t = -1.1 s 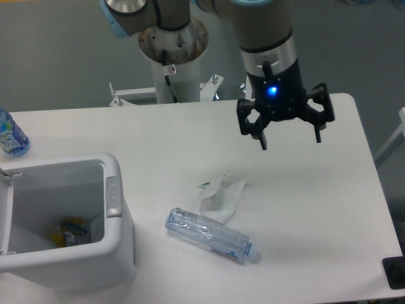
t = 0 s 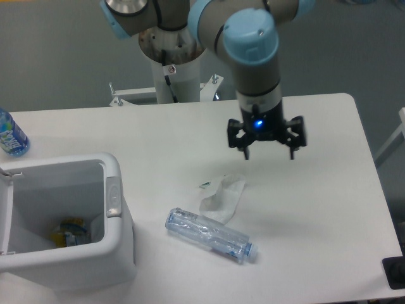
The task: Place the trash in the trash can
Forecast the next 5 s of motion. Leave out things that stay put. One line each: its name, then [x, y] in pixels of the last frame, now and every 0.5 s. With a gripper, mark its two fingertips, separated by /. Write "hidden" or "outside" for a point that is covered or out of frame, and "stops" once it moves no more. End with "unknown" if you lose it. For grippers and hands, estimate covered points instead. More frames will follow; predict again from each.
white plastic wrapper: [222, 198] [222, 198] [222, 198] [229, 195] [236, 192] [233, 189] [176, 182] [66, 191] [70, 220] [71, 226] [71, 226]
gripper: [292, 154]/[251, 155] [246, 177]/[211, 171] [230, 197]/[198, 188] [212, 195]/[212, 195] [223, 186]/[223, 186] [221, 176]/[221, 176] [166, 158]/[166, 158] [29, 173]/[22, 171] [73, 181]/[12, 169] [213, 182]/[171, 194] [243, 208]/[215, 230]

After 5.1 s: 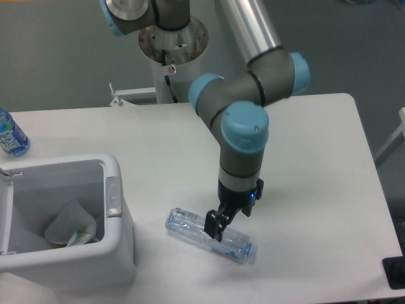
clear plastic bottle: [211, 235] [211, 235] [211, 235] [211, 235] [214, 222] [215, 216] [224, 218] [221, 216] [136, 214] [58, 220] [56, 236]
gripper: [245, 214]/[219, 237] [247, 223]/[222, 246] [248, 231]/[225, 254] [251, 231]/[227, 255] [246, 236]/[230, 253] [244, 235]/[230, 251] [261, 238]/[242, 255] [272, 230]/[242, 244] [162, 218]/[118, 225] [75, 235]/[21, 238] [108, 230]/[39, 234]

